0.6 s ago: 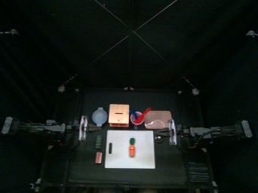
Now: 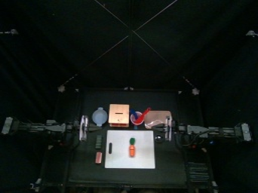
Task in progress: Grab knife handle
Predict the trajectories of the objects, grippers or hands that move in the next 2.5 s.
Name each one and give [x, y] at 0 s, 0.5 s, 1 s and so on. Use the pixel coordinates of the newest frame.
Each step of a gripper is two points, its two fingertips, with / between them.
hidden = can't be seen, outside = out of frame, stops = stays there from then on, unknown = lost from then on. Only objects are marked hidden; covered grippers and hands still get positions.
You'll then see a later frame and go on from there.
robot's right gripper: [153, 127]/[153, 127] [153, 126]/[153, 126] [153, 121]/[153, 121] [155, 110]/[155, 110] [152, 110]/[155, 109] [147, 109]/[153, 107]

